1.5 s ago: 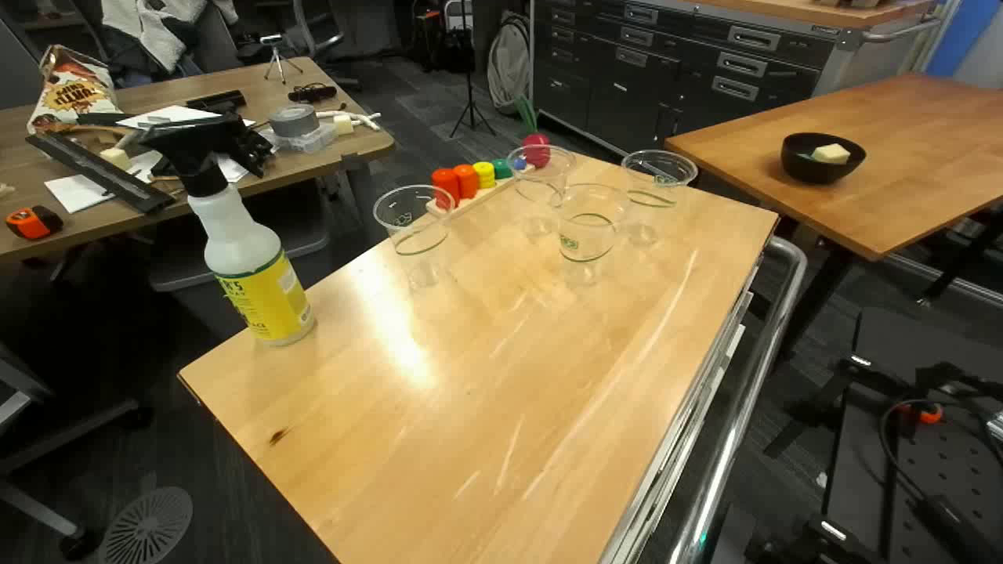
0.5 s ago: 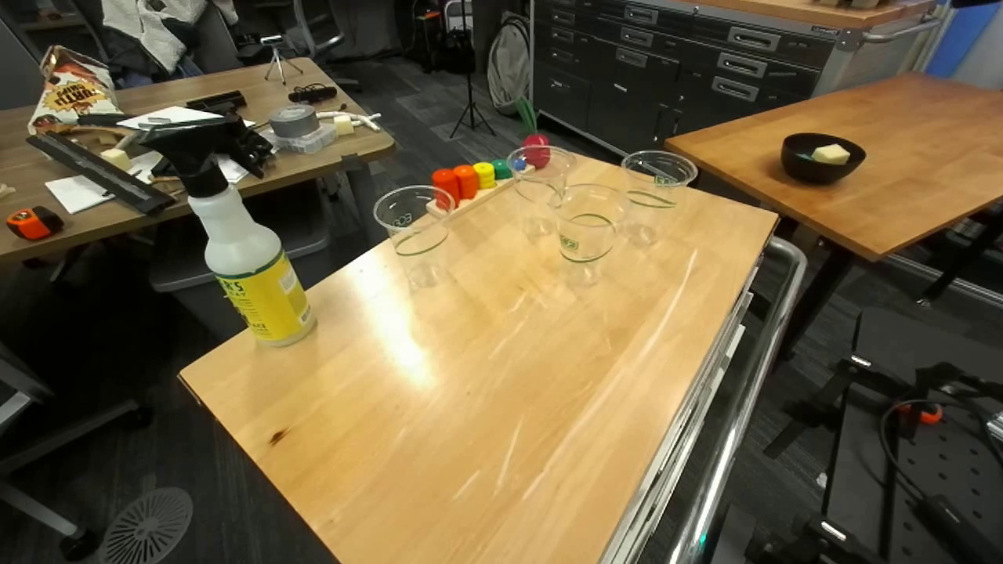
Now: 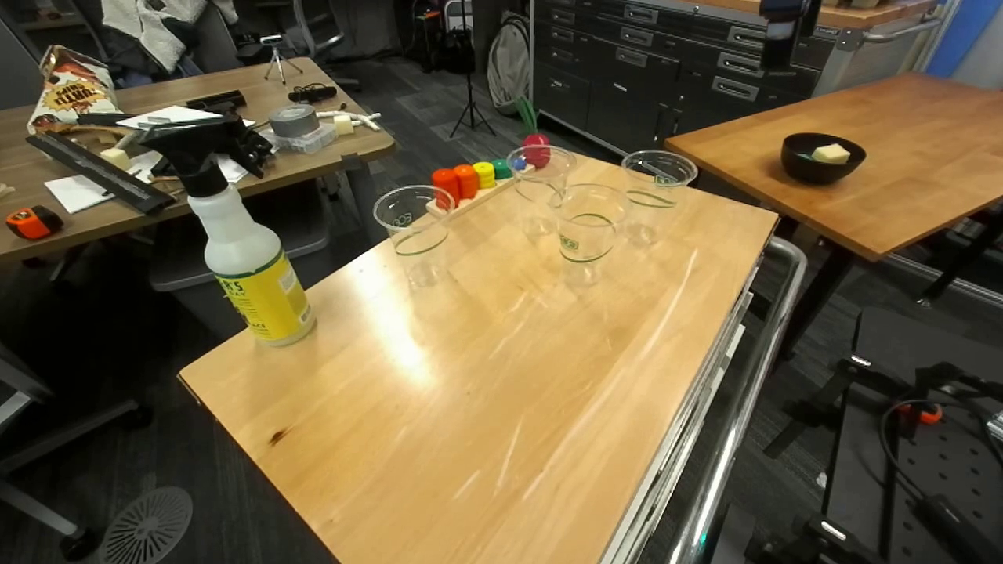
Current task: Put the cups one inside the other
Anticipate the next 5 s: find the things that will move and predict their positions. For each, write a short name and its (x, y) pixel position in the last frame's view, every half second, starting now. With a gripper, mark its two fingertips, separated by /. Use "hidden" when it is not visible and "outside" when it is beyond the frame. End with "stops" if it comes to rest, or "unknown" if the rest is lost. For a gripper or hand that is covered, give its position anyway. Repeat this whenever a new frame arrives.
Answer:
clear plastic cup: (652, 197) (652, 197) (652, 197) (652, 197) (656, 195) (666, 179) (657, 133) (634, 119) (610, 149) (598, 184) (593, 222)
gripper: (797, 39)/(774, 72) (746, 89)/(712, 118) (719, 128)/(682, 155) (707, 159)/(673, 180) (689, 179)/(679, 185) (702, 170)/(698, 172) (703, 124)/(699, 124) (667, 77)/(663, 77) (649, 132)/(645, 132) (632, 165)/(628, 165) (640, 161)/(613, 167)

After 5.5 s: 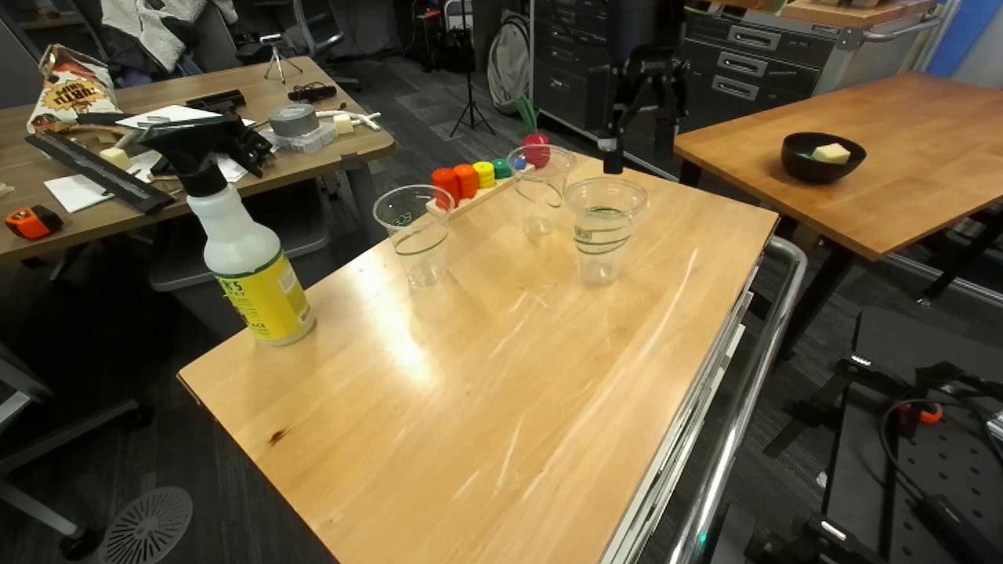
clear plastic cup: (603, 226) (600, 226) (608, 229) (617, 225) (625, 184) (626, 102) (590, 100) (553, 99) (521, 98) (520, 103) (534, 110)
clear plastic cup: (602, 233) (599, 232) (606, 235) (617, 232) (625, 193) (626, 113) (590, 110) (553, 107) (521, 106) (520, 111) (534, 118)
gripper: (661, 164)/(616, 178) (664, 180)/(621, 196) (651, 207)/(633, 215) (635, 211)/(631, 212) (684, 172)/(679, 173) (664, 69)/(658, 68) (583, 64)/(577, 63) (564, 77)/(558, 76) (555, 81)/(549, 80) (556, 87)/(550, 86) (571, 92)/(565, 91)

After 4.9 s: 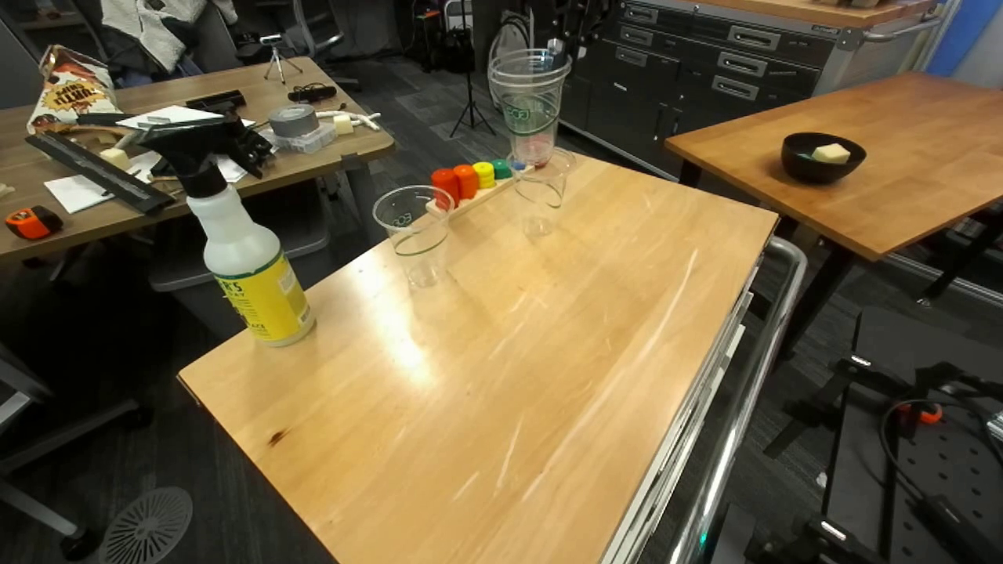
clear plastic cup: (530, 102) (544, 133) (542, 179) (541, 179) (539, 179) (539, 180) (545, 177) (541, 159) (518, 106) (478, 78) (425, 114)
clear plastic cup: (530, 110) (544, 141) (542, 183) (541, 183) (539, 183) (539, 184) (545, 182) (541, 164) (518, 112) (478, 87) (426, 122)
clear plastic cup: (539, 191) (539, 191) (542, 190) (541, 190) (539, 190) (539, 190) (544, 188) (541, 170) (518, 121) (479, 96) (428, 130)
gripper: (567, 85)/(561, 84) (577, 118)/(572, 117) (582, 130)/(560, 128) (612, 125)/(561, 125) (617, 138)/(563, 144) (601, 156)/(552, 164) (583, 178)/(567, 182) (575, 164)/(571, 165) (579, 104)/(574, 105) (516, 75)/(511, 76) (457, 121)/(452, 122)

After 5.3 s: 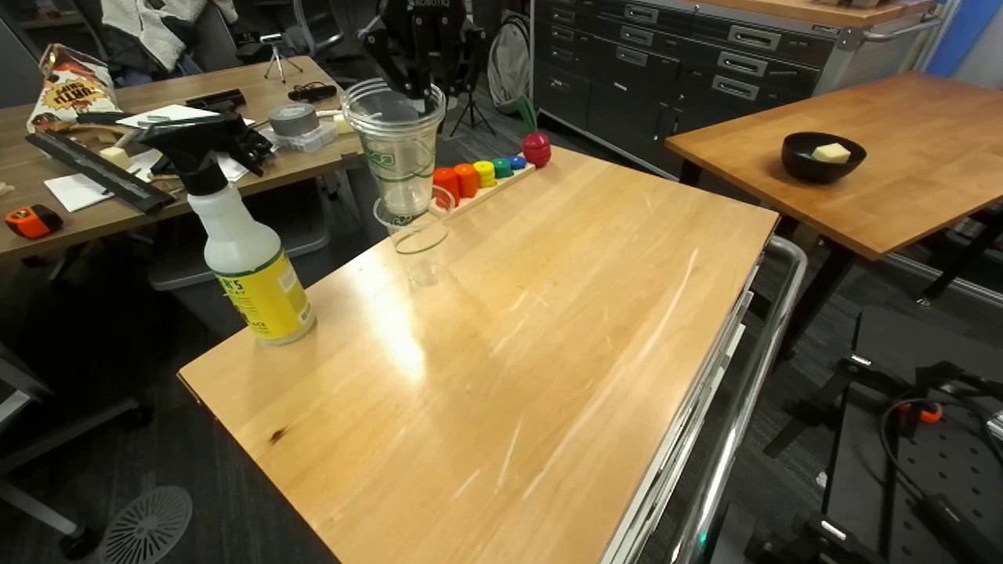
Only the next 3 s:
clear plastic cup: (398, 141) (402, 153) (406, 164) (420, 196) (435, 218) stops
clear plastic cup: (400, 149) (404, 161) (408, 172) (421, 203) (436, 223) stops
clear plastic cup: (401, 157) (405, 168) (410, 179) (423, 209) (437, 228) stops
clear plastic cup: (418, 235) (418, 235) (418, 235) (432, 236) (440, 238) stops
gripper: (438, 138)/(432, 139) (435, 139)/(429, 140) (440, 153)/(434, 154) (456, 189)/(451, 190) (475, 189)/(436, 203) (497, 146)/(434, 170) (568, 52)/(499, 71)

